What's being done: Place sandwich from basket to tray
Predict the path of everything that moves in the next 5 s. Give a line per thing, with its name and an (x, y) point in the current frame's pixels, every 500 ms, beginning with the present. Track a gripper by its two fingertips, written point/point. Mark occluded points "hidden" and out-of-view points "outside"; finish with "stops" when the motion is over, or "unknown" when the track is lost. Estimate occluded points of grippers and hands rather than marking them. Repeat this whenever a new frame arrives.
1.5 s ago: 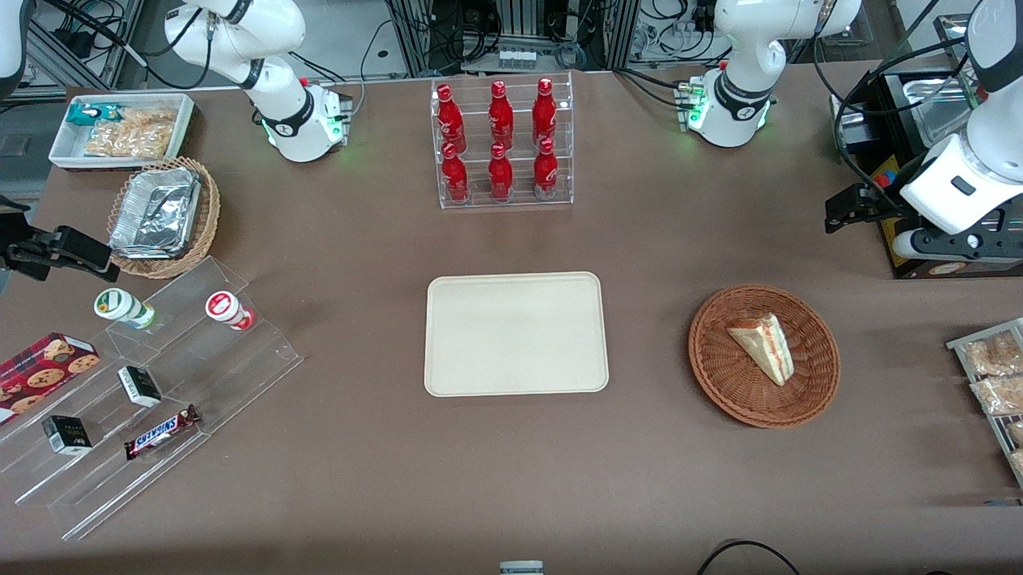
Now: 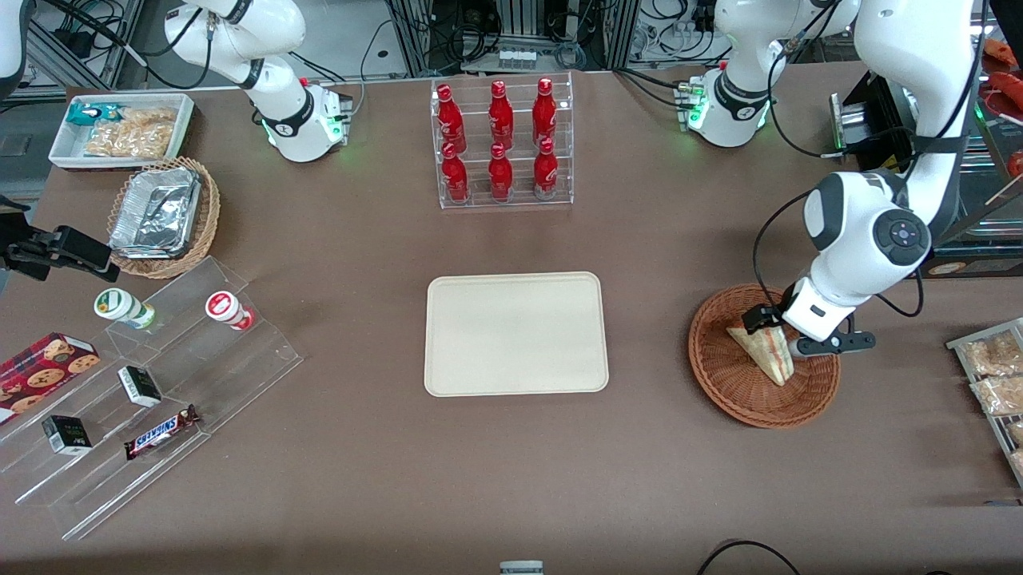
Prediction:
triangular sandwich: (764, 347) (764, 347) (764, 347) (763, 351) (726, 357) (640, 358) (549, 355) (517, 342) (513, 335) stops
gripper: (751, 331)/(795, 326) (749, 340)/(783, 319) (748, 349)/(773, 325) (757, 344)/(763, 338) (735, 341)/(742, 338) (633, 346)/(640, 344) (548, 338)/(555, 337) (518, 323)/(525, 323) (513, 318)/(521, 317) (496, 323)/(528, 319) (530, 314)/(578, 306)

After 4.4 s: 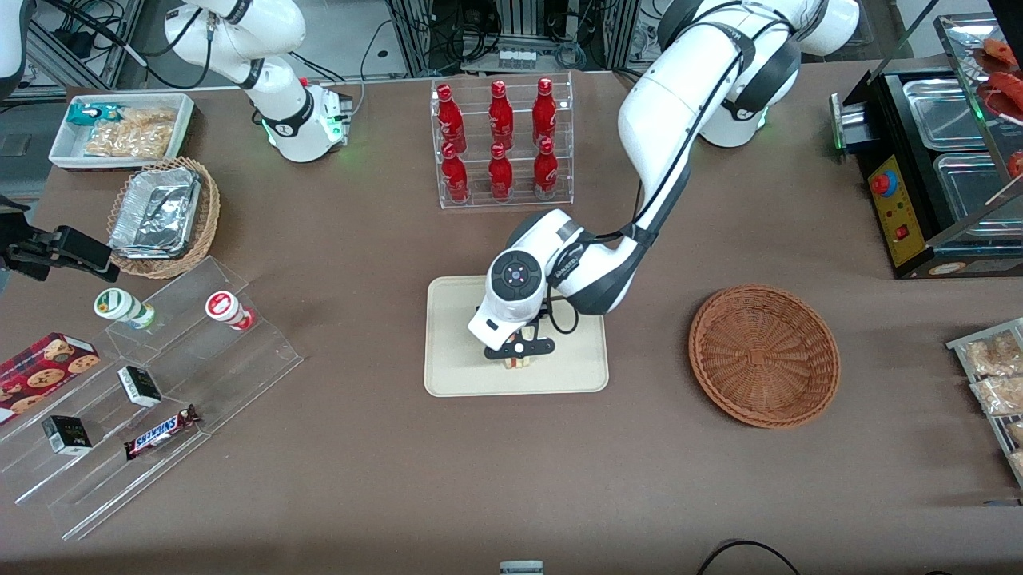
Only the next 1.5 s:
gripper: (501, 321)/(527, 318) (513, 318)/(560, 311) (605, 323)/(655, 312) (704, 301)/(759, 295)

